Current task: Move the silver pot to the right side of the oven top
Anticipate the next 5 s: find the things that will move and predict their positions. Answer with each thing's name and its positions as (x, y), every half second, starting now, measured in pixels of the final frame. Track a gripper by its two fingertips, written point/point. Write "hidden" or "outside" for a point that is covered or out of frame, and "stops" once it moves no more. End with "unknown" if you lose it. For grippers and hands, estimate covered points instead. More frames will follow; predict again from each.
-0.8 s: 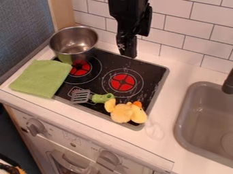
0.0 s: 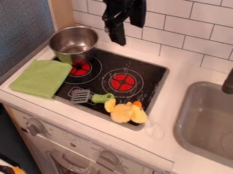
silver pot: (74, 45) (74, 45) (74, 45) (74, 45) (74, 45) (74, 45) (74, 45) (74, 45) (74, 47) (76, 47) (87, 36)
black robot gripper: (122, 45)/(139, 27) (125, 33)/(153, 28) (129, 30)/(161, 30) (122, 31)/(153, 34) (103, 38)/(133, 42) (87, 46)/(113, 49) (86, 48)/(110, 52) (90, 50)/(105, 56) (93, 51)/(101, 56) (96, 51)/(101, 55) (109, 41)/(114, 45)

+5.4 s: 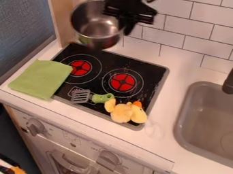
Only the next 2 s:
silver pot: (98, 25) (153, 33) (176, 56) (182, 66) (181, 66)
black robot gripper: (121, 31)/(126, 35) (176, 42)/(181, 47) (197, 66)/(202, 72) (200, 76)/(209, 82) (192, 76)/(211, 84)

